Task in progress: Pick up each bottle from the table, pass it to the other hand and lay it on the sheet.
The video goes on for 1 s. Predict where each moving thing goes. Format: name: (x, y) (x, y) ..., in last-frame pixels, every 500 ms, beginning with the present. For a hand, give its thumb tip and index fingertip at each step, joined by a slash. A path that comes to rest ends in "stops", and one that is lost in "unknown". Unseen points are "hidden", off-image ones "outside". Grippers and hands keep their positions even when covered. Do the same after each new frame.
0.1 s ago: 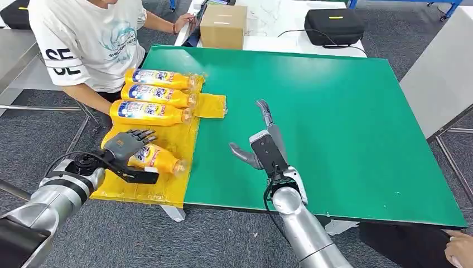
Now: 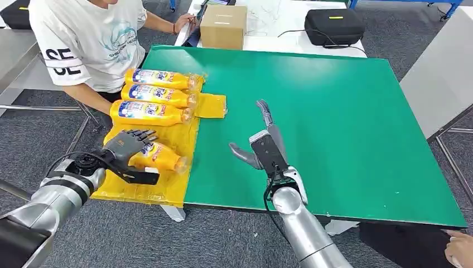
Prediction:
human hand on the right: (450, 239)/(443, 230) (456, 240)/(452, 232) outside

